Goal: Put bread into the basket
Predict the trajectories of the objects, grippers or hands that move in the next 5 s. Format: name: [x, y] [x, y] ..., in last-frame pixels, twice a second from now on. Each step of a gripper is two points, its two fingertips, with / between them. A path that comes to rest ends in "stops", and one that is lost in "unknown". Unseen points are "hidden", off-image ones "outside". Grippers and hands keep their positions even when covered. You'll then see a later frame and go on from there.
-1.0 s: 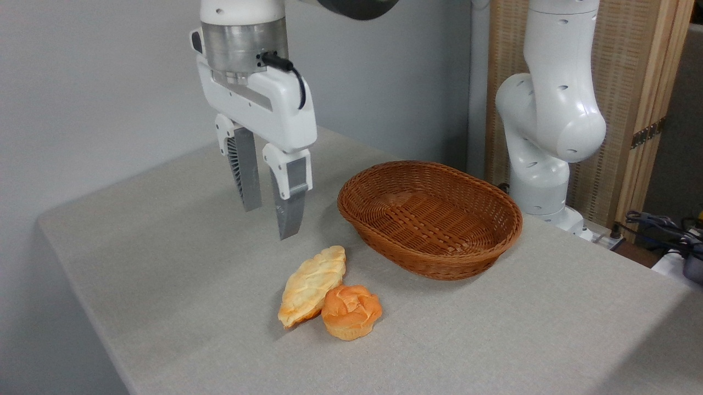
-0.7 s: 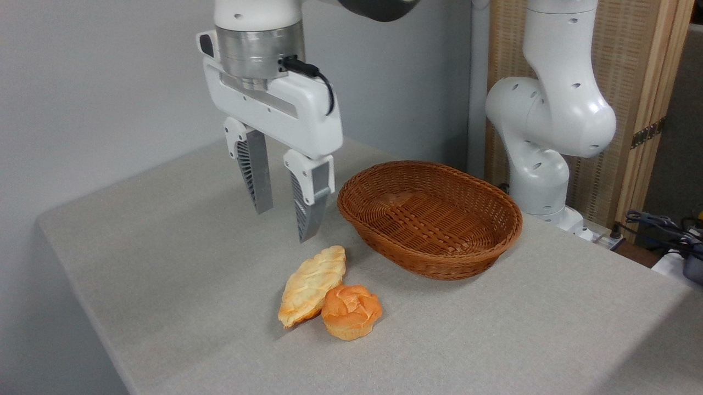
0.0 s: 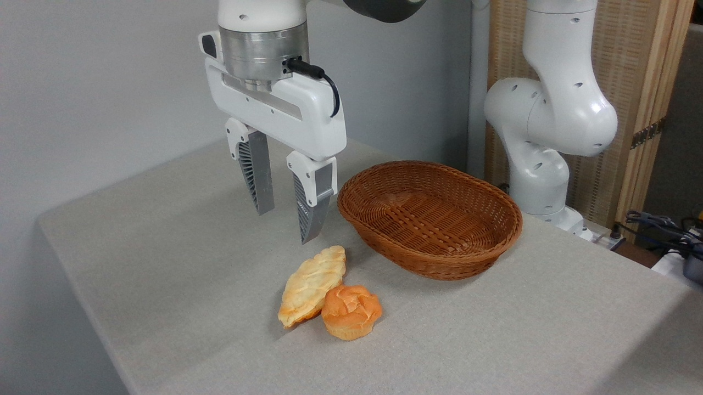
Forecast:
round orange bread roll: [351, 312] [351, 312] [351, 312] [351, 312] [352, 312] [351, 306] [338, 262] [356, 203] [376, 190] [398, 208] [403, 211]
white gripper with grey fingers: [265, 213]/[309, 241] [298, 232]/[334, 264] [328, 268]/[355, 306] [337, 296]/[360, 336] [339, 298]/[360, 333] [342, 298]/[354, 320] [331, 254]/[344, 273] [350, 196]/[364, 212] [362, 177]/[379, 193] [370, 183]/[391, 203] [327, 171]/[356, 200]

